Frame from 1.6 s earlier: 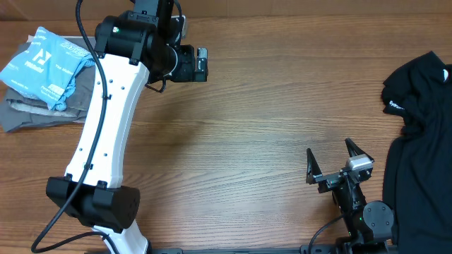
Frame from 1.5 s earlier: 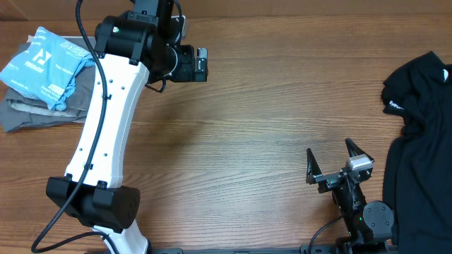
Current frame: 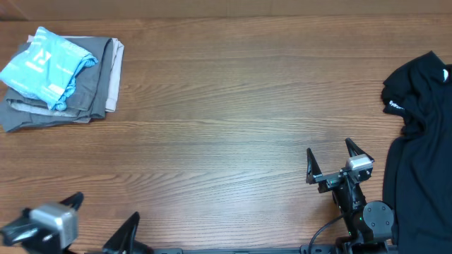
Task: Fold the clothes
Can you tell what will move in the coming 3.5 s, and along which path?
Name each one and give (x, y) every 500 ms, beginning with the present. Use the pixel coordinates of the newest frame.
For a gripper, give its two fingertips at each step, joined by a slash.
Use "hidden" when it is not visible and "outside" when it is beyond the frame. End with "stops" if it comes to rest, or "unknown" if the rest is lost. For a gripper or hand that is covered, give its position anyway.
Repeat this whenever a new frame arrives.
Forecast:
robot's left gripper: (86, 192)/(139, 210) (117, 154)/(160, 161) (130, 141)/(168, 147) (131, 144)/(168, 148) (130, 148)/(167, 151) stops

